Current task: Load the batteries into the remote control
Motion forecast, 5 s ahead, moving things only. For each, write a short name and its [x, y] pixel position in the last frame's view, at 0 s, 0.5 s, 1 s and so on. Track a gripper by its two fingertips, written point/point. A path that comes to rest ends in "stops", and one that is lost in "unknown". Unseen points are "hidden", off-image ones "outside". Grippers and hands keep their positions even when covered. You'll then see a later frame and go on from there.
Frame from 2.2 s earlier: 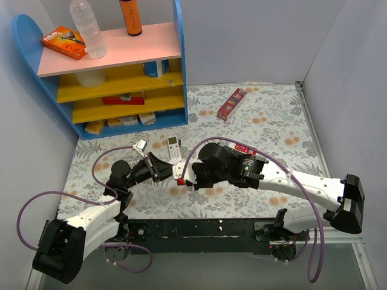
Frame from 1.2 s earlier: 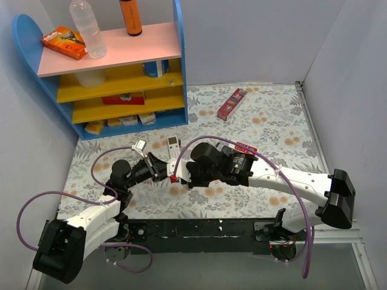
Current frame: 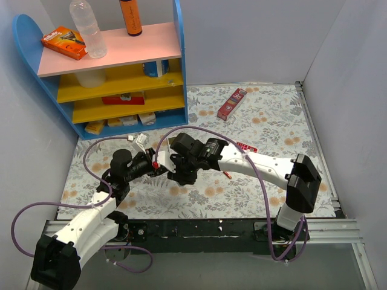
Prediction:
robot's left gripper: [173, 164]/[176, 164] [172, 164]/[174, 163] [170, 167]/[173, 166] [170, 167]/[173, 167] [170, 166]/[173, 166] [171, 168]/[173, 167] [171, 170]/[173, 169] [171, 172]/[173, 171] [171, 163]/[172, 162] stops
robot's right gripper: [180, 185]/[180, 179] [194, 168]/[197, 157] [201, 159]/[206, 151] [199, 156]/[204, 149] [204, 168]/[207, 161] [207, 171]/[211, 165] [206, 169]/[208, 166] [204, 166]/[206, 162] [185, 171]/[187, 166] stops

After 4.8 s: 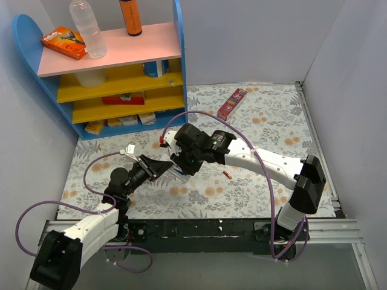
robot's left gripper: [171, 163]/[172, 162] [171, 164]/[172, 163] [171, 164]/[172, 163] [171, 163]/[173, 162] [171, 163]/[172, 161] [173, 164]/[173, 162] [173, 161]/[173, 160] [173, 159]/[173, 159] [173, 159]/[173, 159] [173, 160]/[173, 160] [176, 156]/[178, 155]
robot's right gripper: [184, 172]/[187, 168] [183, 174]/[185, 169] [183, 174]/[185, 169] [182, 173]/[184, 169] [181, 173]/[184, 169] [175, 172]/[181, 163] [188, 170]/[196, 161] [188, 169]/[194, 161] [185, 171]/[189, 165] [185, 171]/[186, 169] [197, 164]/[209, 155]

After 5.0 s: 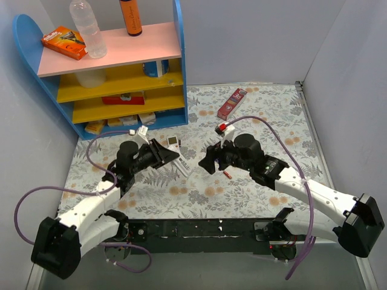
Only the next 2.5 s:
white remote control: [180, 163] [181, 169] [189, 178] stops
robot's left gripper: [176, 155]/[179, 154] [180, 162]/[184, 161] [183, 170]/[195, 175] [185, 168]/[206, 174] [142, 141]/[164, 136] [111, 144]/[131, 136]
robot's right gripper: [199, 162]/[212, 153] [231, 154]/[252, 150] [248, 151]/[270, 151] [256, 153]/[279, 154] [261, 152]/[284, 152] [261, 151]/[283, 150]

